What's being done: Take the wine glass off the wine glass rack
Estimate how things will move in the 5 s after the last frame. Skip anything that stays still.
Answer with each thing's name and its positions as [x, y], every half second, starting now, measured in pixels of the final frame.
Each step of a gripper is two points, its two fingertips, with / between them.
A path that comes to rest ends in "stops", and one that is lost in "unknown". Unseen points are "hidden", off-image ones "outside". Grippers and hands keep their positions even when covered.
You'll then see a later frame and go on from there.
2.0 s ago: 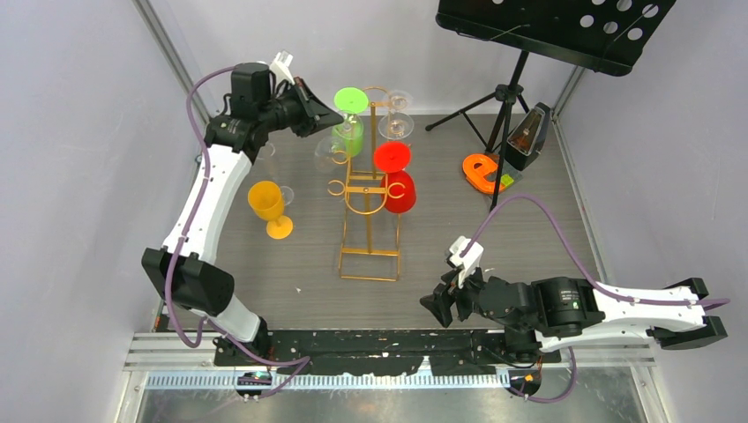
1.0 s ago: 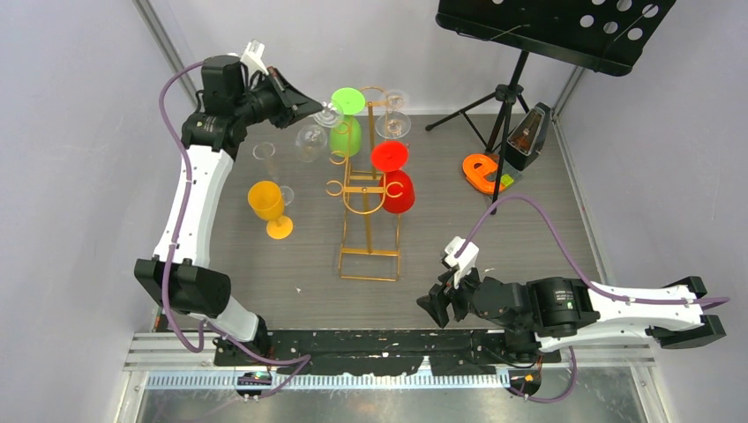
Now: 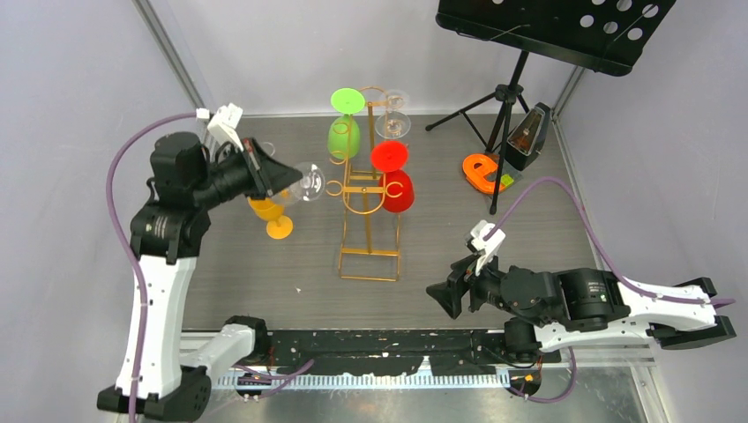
clear wine glass: [292, 188] [297, 251] [308, 270] [328, 273] [348, 273] [368, 273] [376, 277] [376, 275] [383, 283] [398, 285] [413, 289]
robot's left gripper: [300, 173]/[301, 173] [308, 247]/[308, 247] [320, 273]/[320, 273] [340, 285]/[340, 285] [366, 299]/[366, 300] [389, 316]/[389, 316] [401, 323]/[401, 324] [403, 324]/[403, 325] [407, 320]/[417, 350] [396, 301]/[414, 337] [374, 278]/[397, 304]
robot's right gripper: [427, 289]/[449, 266] [423, 281]/[448, 260] [407, 277]/[431, 261] [397, 279]/[419, 267] [393, 285]/[414, 276] [381, 291]/[401, 283] [375, 301]/[388, 296] [375, 299]/[376, 299] [385, 305]/[387, 304] [403, 299]/[405, 297] [422, 304]/[424, 301]

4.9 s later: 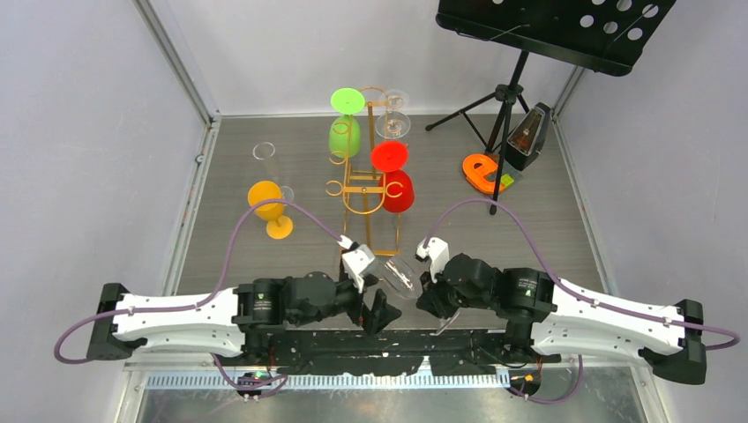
clear wine glass: [411, 289] [419, 291] [418, 293] [402, 299] [390, 299] [385, 299] [385, 300] [381, 294] [350, 271] [302, 247] [279, 235]
robot's left gripper: [378, 281]/[400, 309] [362, 268]/[384, 279] [362, 265]/[375, 267] [360, 273]/[368, 273] [359, 282]/[366, 284] [362, 287]/[364, 287] [363, 287]/[363, 287] [355, 285]/[356, 285] [322, 263]/[322, 263] [275, 240]/[275, 240] [256, 228]/[257, 228]
robot's right gripper: [420, 303]/[422, 301] [432, 305]/[433, 302] [429, 306]/[430, 303] [415, 306]/[417, 303] [401, 304]/[402, 301] [399, 303]/[400, 299] [401, 304]/[402, 300] [400, 299]/[408, 279] [416, 292]/[427, 270] stops

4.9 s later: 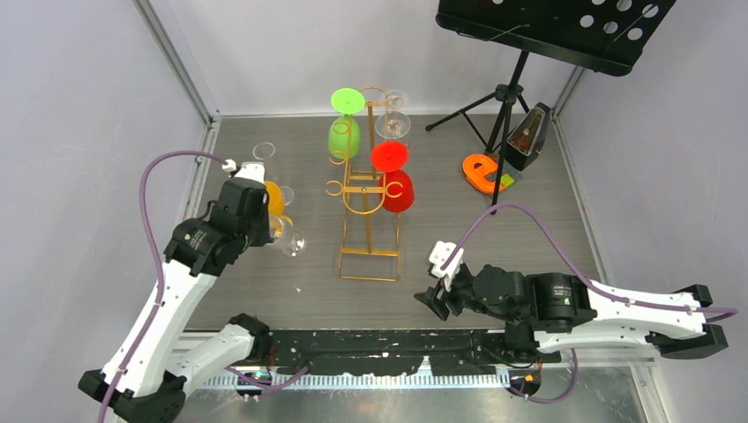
clear wine glass: [282, 235] [258, 236] [239, 228] [233, 219] [233, 213] stops
robot's left gripper: [260, 228]/[261, 228] [237, 228]/[238, 228] [219, 222]/[220, 222] [210, 213]/[210, 213] [211, 208]/[211, 208] [203, 210]/[219, 201] [192, 202]/[215, 186] [210, 185]/[238, 168] [263, 132]/[289, 117] [301, 118]/[321, 101] [326, 104]/[338, 92]
robot's right gripper: [416, 295]/[427, 272] [404, 302]/[414, 277] [400, 307]/[411, 283] [406, 308]/[417, 283] [405, 308]/[416, 283] [402, 309]/[414, 283] [402, 309]/[414, 284] [401, 305]/[417, 278] [415, 302]/[433, 276] [423, 297]/[442, 272] [428, 295]/[447, 272]

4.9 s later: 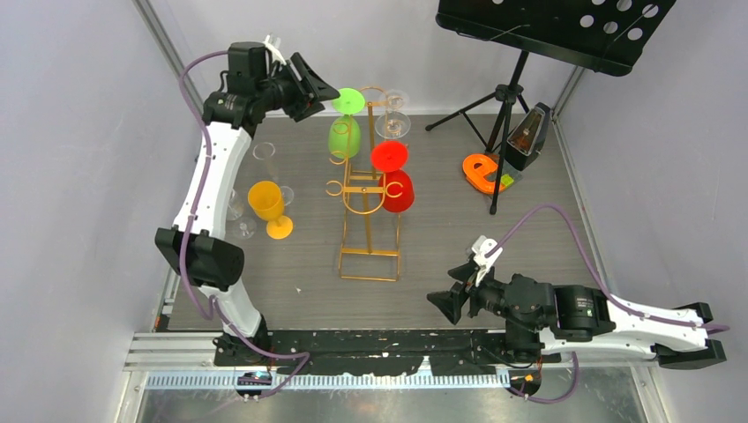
green wine glass: [346, 126] [346, 126] [346, 126] [341, 124] [341, 123] [339, 119] [332, 116] [325, 112] [311, 112] [292, 136] [289, 187]
robot's left gripper: [324, 105]/[337, 93] [331, 101]/[340, 92] [336, 100]/[343, 92] [339, 96]/[343, 92] [344, 94]/[348, 90] [348, 91]/[348, 91] [346, 89]/[347, 89] [336, 85]/[336, 85] [320, 81]/[320, 81] [295, 117]/[295, 117] [298, 193]/[298, 193]
robot's right gripper: [427, 295]/[447, 272] [431, 293]/[451, 270] [431, 293]/[452, 270] [432, 293]/[452, 270] [432, 293]/[452, 270] [432, 293]/[452, 270] [432, 293]/[452, 270] [432, 293]/[453, 270] [431, 293]/[452, 270] [432, 288]/[456, 264] [436, 280]/[462, 259]

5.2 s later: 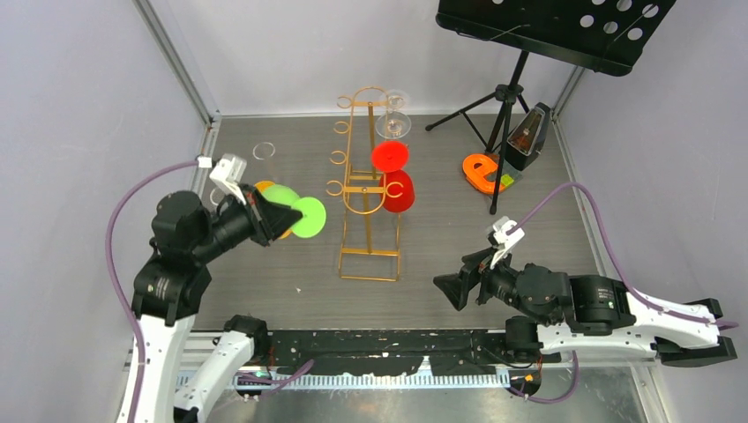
green wine glass: [288, 206] [316, 246] [344, 274] [370, 277] [378, 281] [376, 281] [376, 279] [393, 285] [404, 291] [398, 295] [390, 294]
robot's left gripper: [301, 211]/[302, 211] [330, 273]/[330, 273] [360, 302]/[360, 303] [383, 319]/[383, 320] [391, 327]/[391, 328] [395, 327]/[395, 328] [395, 318]/[404, 355] [382, 291]/[398, 323] [356, 264]/[375, 281] [348, 265]/[361, 269] [350, 276]/[359, 276]
robot's right gripper: [434, 279]/[460, 258] [424, 279]/[452, 259] [412, 284]/[439, 267] [394, 297]/[420, 280] [378, 313]/[399, 298] [376, 312]/[378, 311] [380, 310]/[383, 308] [405, 307]/[407, 305] [420, 309]/[422, 306] [418, 315]/[420, 311] [411, 304]/[412, 300]

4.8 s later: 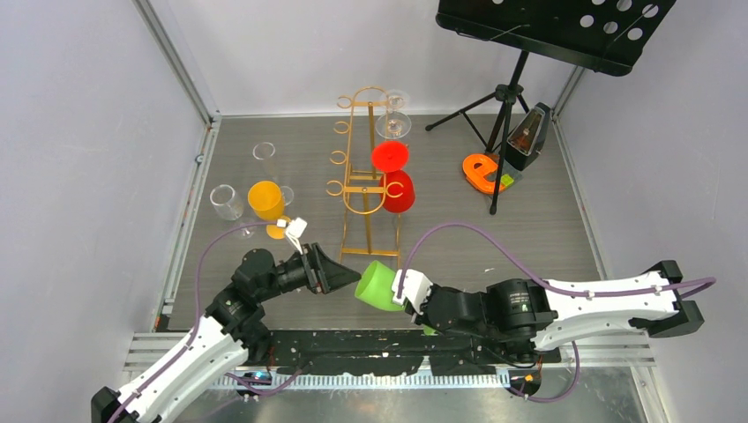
green wine glass: [394, 294] [385, 292] [377, 291] [373, 293] [358, 279] [307, 262] [281, 248] [271, 241] stops
robot's left gripper: [349, 271]/[359, 273] [352, 281]/[359, 282] [355, 286]/[357, 286] [351, 285]/[351, 285] [331, 271]/[331, 271] [281, 258]/[282, 258] [260, 245]/[260, 245] [248, 237]/[248, 237] [250, 236]/[250, 236] [248, 237]/[254, 235] [237, 236]/[257, 230]
robot's right gripper: [414, 308]/[416, 304] [406, 301]/[407, 297] [402, 300]/[403, 296] [400, 303]/[405, 289] [407, 301]/[418, 278] [417, 299]/[430, 277] [403, 304]/[417, 282] [396, 309]/[409, 287] [395, 311]/[408, 288] [396, 313]/[411, 288] [400, 305]/[418, 279]

